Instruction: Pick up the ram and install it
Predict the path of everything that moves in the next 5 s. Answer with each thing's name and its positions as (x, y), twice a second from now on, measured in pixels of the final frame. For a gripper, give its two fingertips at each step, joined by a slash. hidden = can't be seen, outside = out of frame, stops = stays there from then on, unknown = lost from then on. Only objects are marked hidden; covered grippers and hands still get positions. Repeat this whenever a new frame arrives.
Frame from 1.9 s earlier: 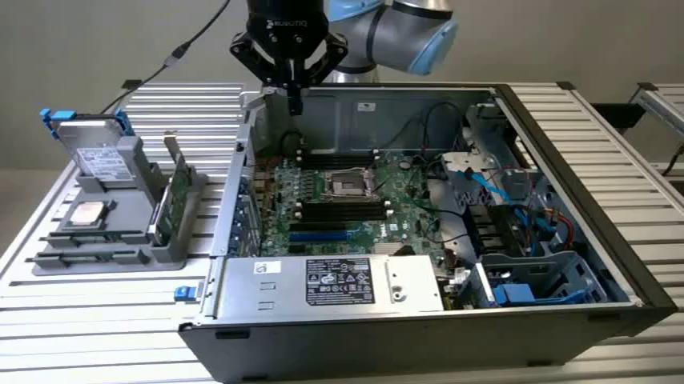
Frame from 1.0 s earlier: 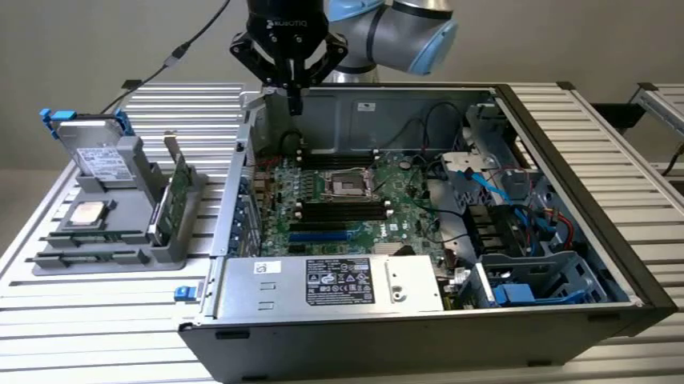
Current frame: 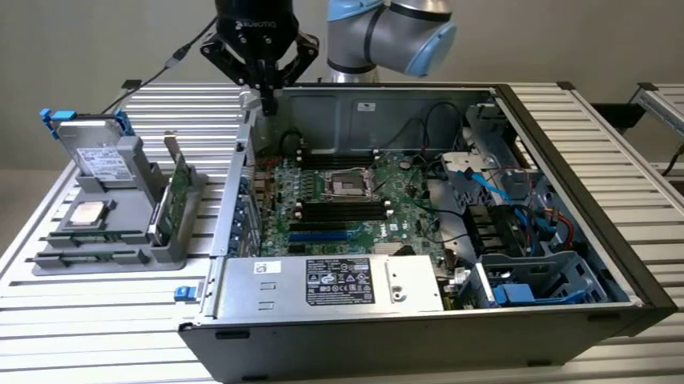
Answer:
gripper: (271, 110)/(271, 110) (252, 111)/(252, 111) (232, 112)/(231, 112) (212, 114)/(211, 114) (194, 118)/(194, 118) (177, 121)/(177, 121) (160, 125)/(160, 125) (143, 128)/(143, 128) (127, 131)/(126, 131) (110, 133)/(109, 133) (92, 136)/(92, 136)

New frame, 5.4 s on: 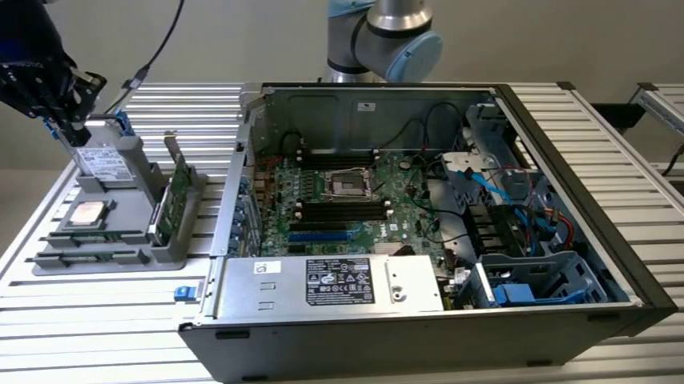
gripper: (81, 139)/(81, 139) (71, 148)/(71, 148) (67, 159)/(67, 159) (66, 168)/(66, 168) (67, 176)/(67, 176) (69, 182)/(69, 182) (72, 187)/(72, 187) (68, 191)/(67, 191) (63, 196)/(63, 196) (61, 202)/(61, 202) (61, 202)/(61, 202)

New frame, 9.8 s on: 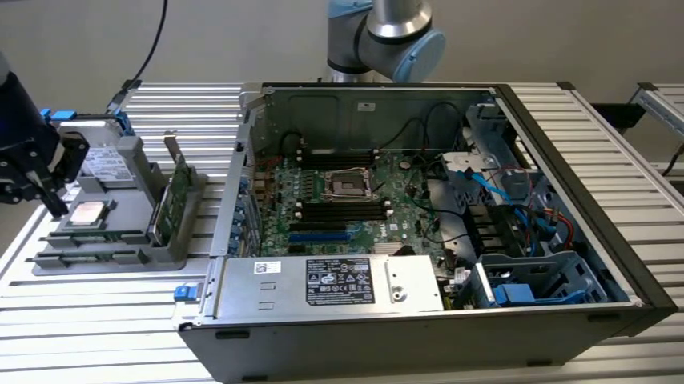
gripper: (59, 210)/(59, 210) (60, 212)/(60, 212) (61, 214)/(61, 214) (62, 216)/(62, 217) (64, 219)/(63, 219) (65, 221)/(65, 221) (66, 223)/(66, 223) (68, 224)/(67, 224) stops

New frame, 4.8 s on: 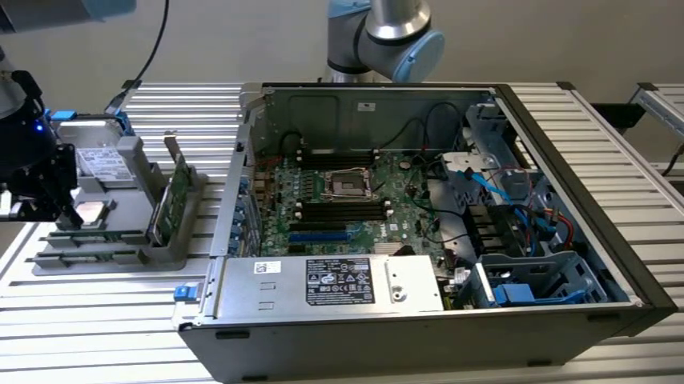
gripper: (71, 225)/(71, 225) (72, 224)/(72, 224) (72, 224)/(72, 224) (72, 224)/(72, 224) (73, 222)/(71, 226) (75, 217)/(69, 230) (79, 220)/(71, 235) (82, 224)/(74, 240) (85, 228)/(77, 244) (88, 233)/(80, 248) (91, 236)/(84, 252)

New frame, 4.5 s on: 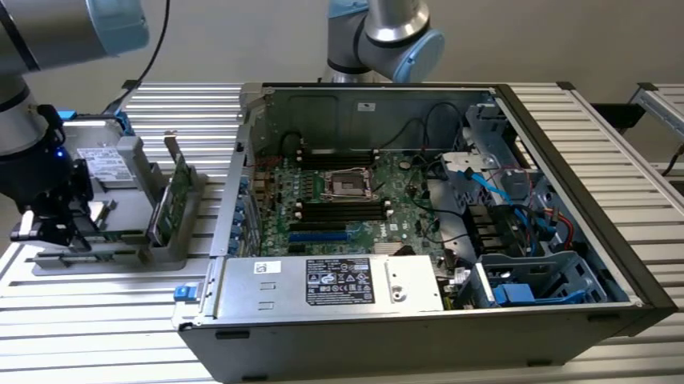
gripper: (88, 233)/(80, 248) (91, 236)/(84, 252) (94, 240)/(87, 256) (99, 244)/(92, 259) (102, 247)/(96, 263) stops

